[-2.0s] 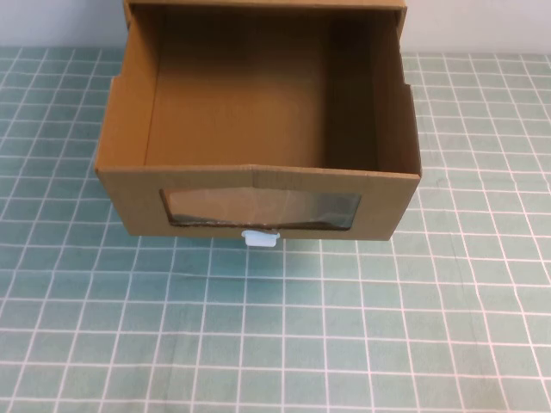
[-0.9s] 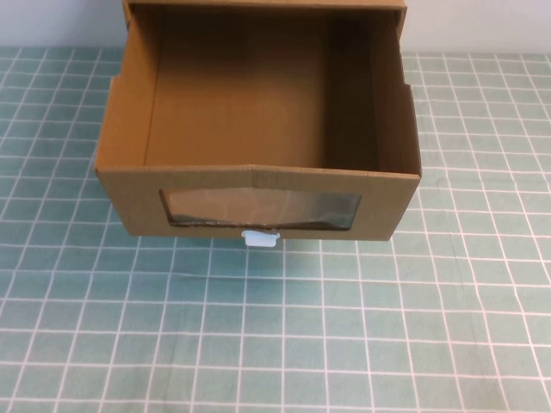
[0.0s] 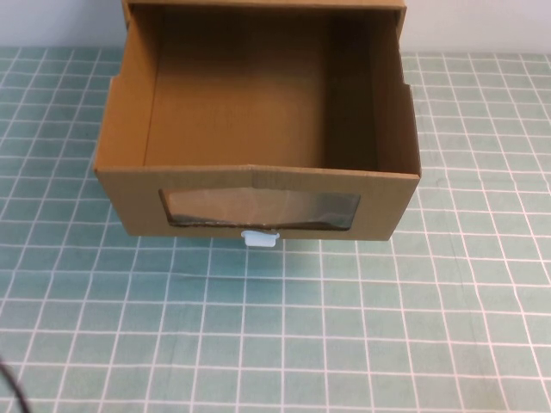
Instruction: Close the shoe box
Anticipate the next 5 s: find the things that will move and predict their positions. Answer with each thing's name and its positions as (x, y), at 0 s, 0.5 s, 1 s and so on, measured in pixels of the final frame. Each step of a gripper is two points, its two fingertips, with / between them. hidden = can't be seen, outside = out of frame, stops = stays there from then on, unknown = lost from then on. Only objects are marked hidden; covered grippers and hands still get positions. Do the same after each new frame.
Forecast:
brown cardboard shoe box drawer: (258, 125) (258, 125) (258, 125) (259, 126) (259, 126) (260, 127) (260, 127) (261, 128) (262, 107) (263, 87) (267, 70)
left gripper: outside (53, 34)/(52, 53) outside outside outside outside outside outside outside (215, 1)/(214, 4) (216, 0)/(215, 4)
right gripper: outside outside outside outside outside (534, 325)/(536, 306) (363, 258)/(360, 238) (250, 215)/(244, 197) (254, 149)/(250, 131) (259, 82)/(256, 64) (261, 52)/(258, 33)

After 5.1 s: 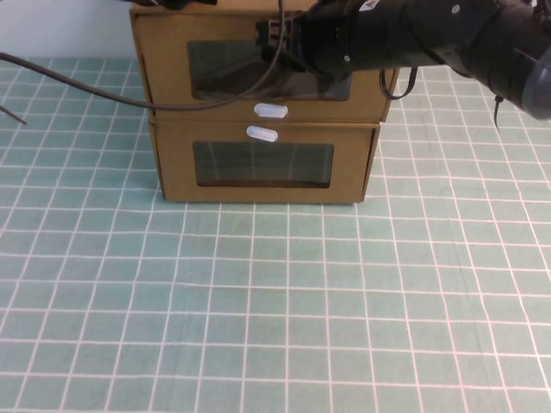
brown cardboard shoe box drawer: (268, 67) (267, 65) (267, 56) stops
left gripper: (216, 0)/(215, 3) (211, 0)/(210, 3) outside outside outside (1, 342)/(4, 350) (2, 342)/(6, 351) (3, 342)/(8, 352) (3, 342)/(9, 352) (3, 342)/(9, 352) outside
right gripper: (261, 47)/(258, 28) (259, 57)/(259, 40) (340, 43)/(338, 25) outside outside outside outside outside outside outside outside

